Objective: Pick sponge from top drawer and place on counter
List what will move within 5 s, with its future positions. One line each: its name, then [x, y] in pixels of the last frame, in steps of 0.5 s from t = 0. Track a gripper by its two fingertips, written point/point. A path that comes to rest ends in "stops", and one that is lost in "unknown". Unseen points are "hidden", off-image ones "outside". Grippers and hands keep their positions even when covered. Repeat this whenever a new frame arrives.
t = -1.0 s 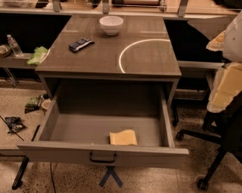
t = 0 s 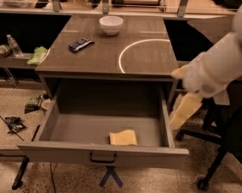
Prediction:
yellow sponge: [123, 138] [123, 138] [123, 138] [123, 138] [123, 138] [123, 138] [123, 138] [123, 138] [123, 138] [122, 136] [118, 131]
robot gripper: [171, 74]/[172, 128] [136, 82]/[135, 129] [127, 82]/[126, 127] [126, 84]/[127, 128] [124, 89]/[130, 129] [121, 96]/[129, 135] [120, 100]/[128, 139] [121, 103]/[128, 142] [121, 107]/[128, 146] [118, 108]/[122, 143] [113, 114]/[115, 137]

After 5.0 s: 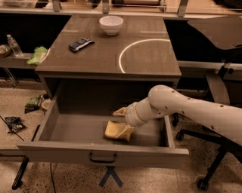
yellow sponge: [118, 131] [118, 128] [117, 124] [118, 121] [126, 113] [131, 97] [130, 73] [129, 48] [119, 41] [117, 44] [114, 51]
robot gripper: [113, 114]/[115, 137] [112, 116]/[114, 133] [112, 118]/[113, 128] [113, 119]/[113, 125] [121, 110]/[121, 116] [126, 93]/[126, 100] [125, 68]/[124, 75] [123, 42]/[123, 50] [114, 35]/[114, 43] [112, 38]/[112, 46] [109, 41]/[111, 57]

